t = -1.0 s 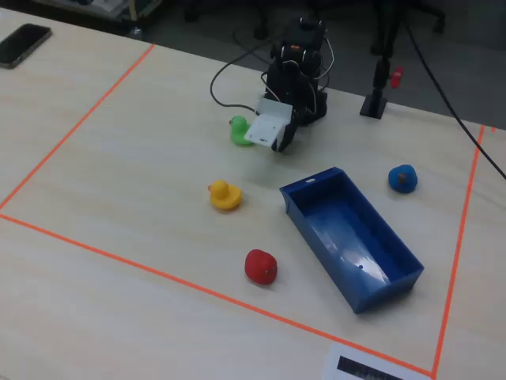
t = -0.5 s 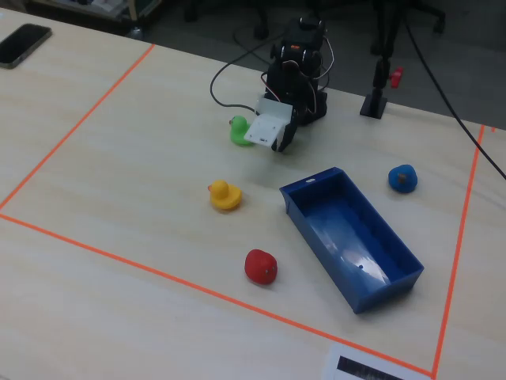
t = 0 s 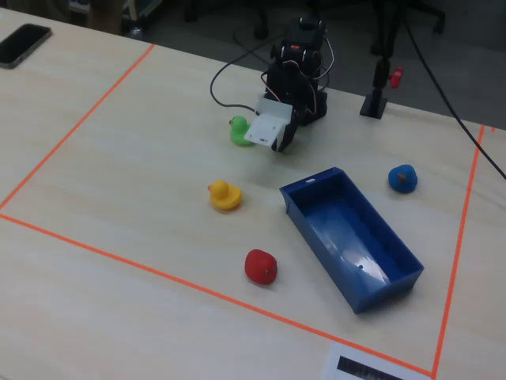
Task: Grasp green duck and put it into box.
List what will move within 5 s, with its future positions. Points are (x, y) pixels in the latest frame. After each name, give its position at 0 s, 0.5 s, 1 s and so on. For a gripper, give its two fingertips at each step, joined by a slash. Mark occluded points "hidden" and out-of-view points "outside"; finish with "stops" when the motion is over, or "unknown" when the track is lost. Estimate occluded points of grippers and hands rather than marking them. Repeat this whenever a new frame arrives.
gripper: (277, 151)/(277, 151) (277, 151)/(277, 151) (277, 151)/(277, 151) (277, 151)/(277, 151) (244, 121)/(262, 131) (204, 83)/(220, 102) (199, 123)/(213, 143) (213, 125)/(228, 145) (221, 128)/(236, 147) (222, 129)/(239, 149) (226, 130)/(243, 149)

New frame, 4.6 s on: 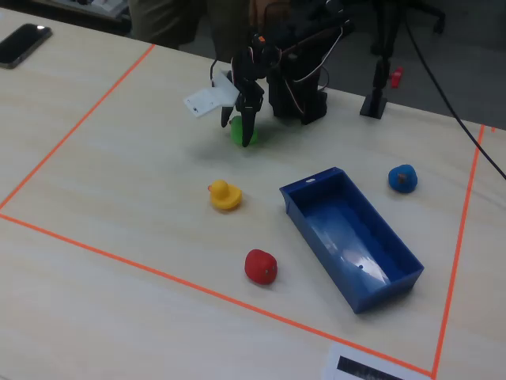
green duck: (243, 131) (243, 131) (243, 131) (243, 125) (252, 114) (297, 141) (348, 197) (361, 241) stops
gripper: (224, 129)/(240, 149) (227, 130)/(243, 150) (231, 132)/(248, 151) (239, 130)/(241, 133) (240, 114)/(242, 116) (300, 151)/(303, 152) (362, 196)/(379, 205) (264, 145)/(271, 147) (234, 107)/(234, 107) (265, 147)/(265, 147) (273, 150)/(274, 150)

